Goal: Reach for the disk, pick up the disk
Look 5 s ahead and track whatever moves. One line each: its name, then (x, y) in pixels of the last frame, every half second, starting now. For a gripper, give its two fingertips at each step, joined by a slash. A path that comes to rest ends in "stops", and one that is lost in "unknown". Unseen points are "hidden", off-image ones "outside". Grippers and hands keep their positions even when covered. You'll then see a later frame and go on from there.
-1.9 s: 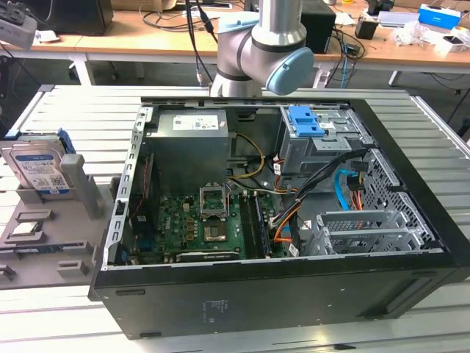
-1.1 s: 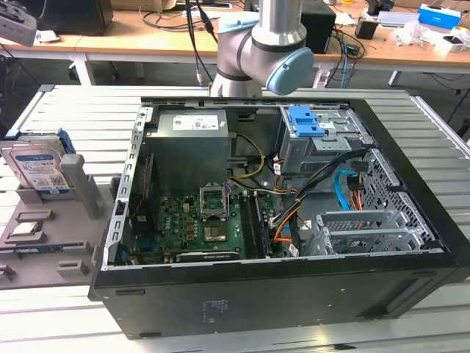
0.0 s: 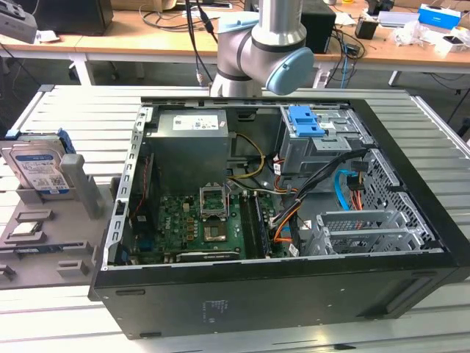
gripper: outside outside (2, 131)/outside (4, 128)/outside (8, 123)/outside (14, 115)/(1, 131) (16, 110)/(3, 126) (17, 112)/(5, 127) (20, 115)/(7, 130) (20, 119)/(7, 134) (20, 125)/(9, 141)

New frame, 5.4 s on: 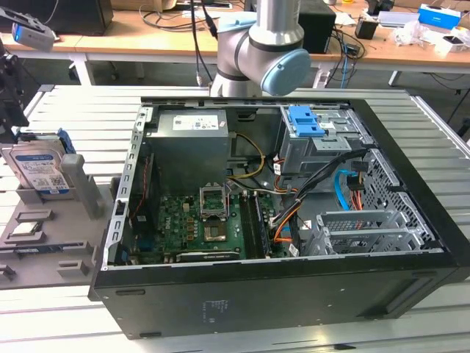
gripper: (22, 128)/(10, 144) (21, 131)/(11, 146) (24, 136)/(14, 151) (27, 141)/(17, 157) (30, 146)/(21, 162) (31, 148)/(22, 164) stops

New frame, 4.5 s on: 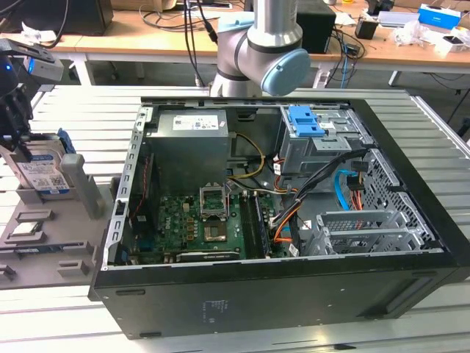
hard disk in blue caddy: (41, 166) (41, 166) (41, 164) (39, 159) (38, 154) (36, 148) (35, 143) (34, 139) (33, 135) (31, 127) (28, 119)
gripper: (30, 152)/(24, 162) (30, 152)/(24, 162) (29, 150)/(23, 160) (26, 144)/(20, 155) (24, 138)/(17, 149) (20, 131)/(14, 142) (18, 127)/(11, 137) (16, 121)/(8, 132) (13, 117)/(6, 127) (10, 111)/(3, 121) (5, 101)/outside

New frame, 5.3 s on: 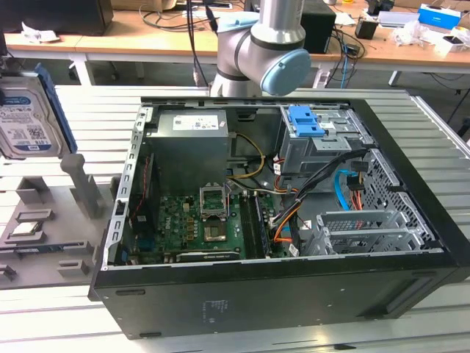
hard disk in blue caddy: (27, 115) (25, 109) (23, 101) (20, 94) (18, 88) (15, 80) (13, 74) (11, 68) (9, 62) (6, 56) (4, 52)
gripper: (3, 97)/outside outside outside outside outside outside outside outside outside outside outside

